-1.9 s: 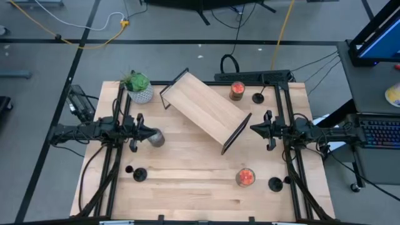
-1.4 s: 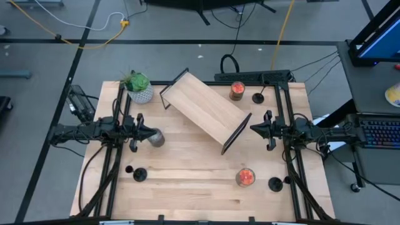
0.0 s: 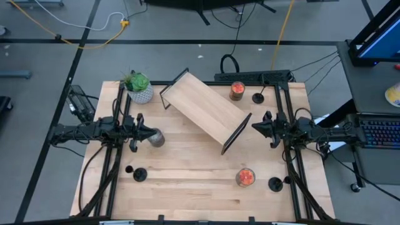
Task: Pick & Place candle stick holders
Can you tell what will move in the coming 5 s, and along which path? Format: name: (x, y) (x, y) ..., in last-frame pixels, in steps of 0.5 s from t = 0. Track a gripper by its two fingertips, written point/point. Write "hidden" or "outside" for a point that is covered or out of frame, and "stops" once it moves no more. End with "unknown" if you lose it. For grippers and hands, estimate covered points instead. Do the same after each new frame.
robot's left gripper: (157, 132)/(157, 133) (157, 131)/(157, 132) (156, 120)/(156, 122) stops
robot's right gripper: (251, 126)/(251, 126) (274, 104)/(274, 104) (272, 95)/(272, 95) (278, 74)/(278, 74) (292, 62)/(292, 62) (277, 64)/(277, 64) (257, 71)/(257, 71) (233, 81)/(233, 81) (250, 75)/(250, 75) (267, 79)/(267, 79) (262, 75)/(262, 75)

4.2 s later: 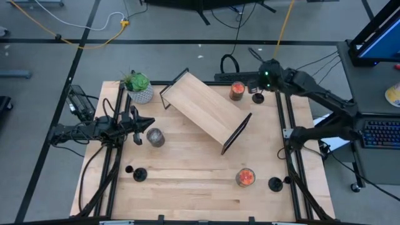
robot's left gripper: (155, 119)/(155, 121) (155, 119)/(155, 121) (155, 119)/(155, 121) (155, 119)/(155, 121) (155, 119)/(155, 121) (155, 119)/(155, 121) (155, 119)/(155, 121) (155, 119)/(155, 121) (154, 118)/(154, 119) (150, 114)/(150, 115) (145, 111)/(145, 112)
robot's right gripper: (261, 81)/(261, 81) (265, 76)/(265, 76) (262, 75)/(262, 75) (265, 78)/(269, 77) (264, 80)/(272, 80) (268, 80)/(275, 80) (265, 82)/(272, 82) (267, 83)/(269, 83) (268, 83)/(269, 83) (272, 85)/(272, 85) (265, 88)/(265, 88)

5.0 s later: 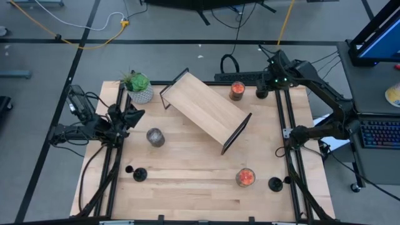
black candlestick holder: (264, 86) (254, 81) (244, 76) (224, 84) (209, 97) (207, 100) (205, 105) (202, 108) (201, 106) (199, 105) (197, 104)
robot's left gripper: (145, 111)/(145, 112) (145, 109)/(144, 110) (163, 105)/(163, 106) (185, 93)/(188, 101) (205, 90)/(209, 104) (217, 92)/(220, 106) (218, 92)/(221, 106) (218, 95)/(219, 107) (217, 100)/(218, 104) stops
robot's right gripper: (265, 88)/(265, 88) (259, 84)/(259, 84) (251, 76)/(251, 76) (238, 85)/(238, 85) (228, 92)/(228, 92) (225, 96)/(225, 96) (222, 99)/(222, 99) (218, 101)/(218, 101) stops

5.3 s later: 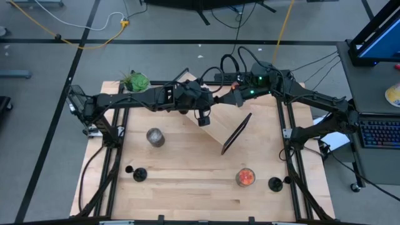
black candlestick holder: (197, 104) (199, 104) (198, 101) (196, 85) (195, 78) (193, 74) (191, 74) (190, 74) stops
robot's left gripper: (217, 101)/(217, 102) (216, 101)/(216, 101) (214, 95)/(214, 95) (211, 83)/(211, 83) (205, 72)/(205, 72) (198, 67)/(199, 68) (196, 68)/(196, 68) (194, 71)/(195, 71) (190, 71)/(193, 73) (186, 70)/(191, 75) (179, 68)/(185, 74)
robot's right gripper: (217, 101)/(217, 100) (218, 100)/(218, 99) (222, 97)/(222, 96) (226, 96)/(226, 94) (229, 95)/(229, 94) stops

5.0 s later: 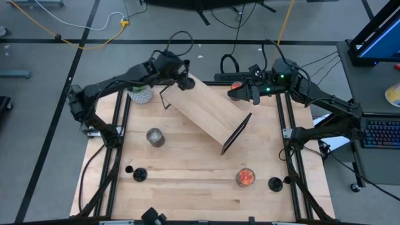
robot's left gripper: (179, 68)/(185, 74) (167, 90)/(173, 98) (155, 113)/(160, 120) (141, 127)/(148, 133) (134, 144)/(139, 149) (123, 156)/(131, 161) (117, 163)/(125, 167) (119, 161)/(128, 165) (119, 163)/(127, 166) (122, 166)/(130, 170) (129, 169)/(130, 170)
robot's right gripper: (229, 94)/(228, 92) (231, 100)/(231, 98) (241, 98)/(242, 94) (251, 97)/(253, 94) (255, 104)/(256, 101) stops

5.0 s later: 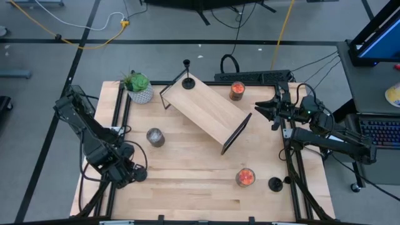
black candlestick holder: (136, 173) (139, 177) (161, 167) (169, 140) (171, 110) (174, 81) (176, 82) (174, 87) stops
robot's left gripper: (129, 169)/(130, 170) (131, 172)/(132, 172) (152, 165)/(152, 165) (166, 126)/(167, 126) (158, 84)/(158, 84) (164, 78)/(165, 79) (167, 78)/(168, 78) (167, 83)/(167, 83) stops

